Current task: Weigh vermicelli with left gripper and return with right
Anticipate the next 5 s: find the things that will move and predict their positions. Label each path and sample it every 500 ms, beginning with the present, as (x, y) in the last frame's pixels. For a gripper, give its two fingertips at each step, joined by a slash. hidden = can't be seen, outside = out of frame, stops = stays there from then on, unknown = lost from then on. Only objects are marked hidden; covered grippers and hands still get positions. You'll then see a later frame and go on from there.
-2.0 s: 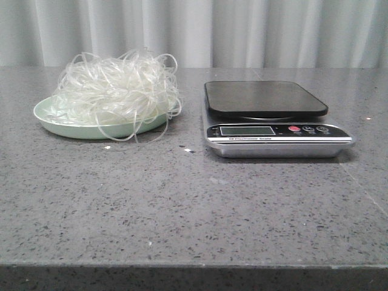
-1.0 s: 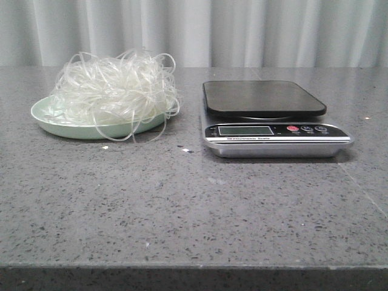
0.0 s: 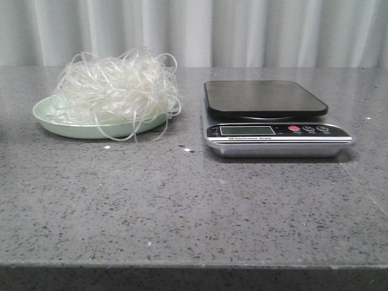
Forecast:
white vermicelli bundle: (118, 91) (118, 91) (119, 92) (121, 94) (123, 92) (131, 72) (186, 38) (237, 18) (264, 70) (265, 78) (265, 77)
left gripper: outside outside (48, 55)/(107, 43) (73, 95)/(124, 91) (90, 86)/(110, 86) (105, 42)/(125, 43) outside outside (246, 37)/(269, 37) (244, 53)/(267, 56) outside

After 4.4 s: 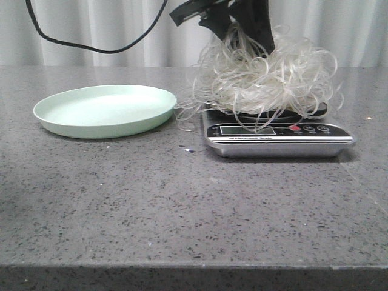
right gripper: outside outside outside outside outside outside outside outside (310, 8)/(363, 32) (274, 58)/(338, 72) (273, 75)/(320, 80)

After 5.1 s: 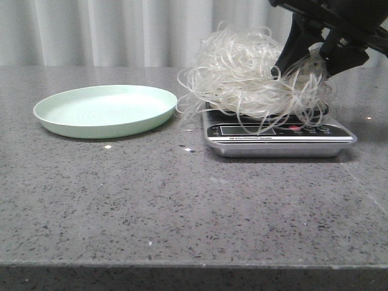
white vermicelli bundle: (259, 78) (248, 48) (236, 18) (181, 13) (118, 45) (105, 76) (103, 86) (104, 86) (106, 87) stops
right gripper: (276, 76)/(316, 79) outside outside outside outside (87, 33)/(123, 32) (82, 63)/(123, 59) (73, 61)/(128, 60) outside outside outside

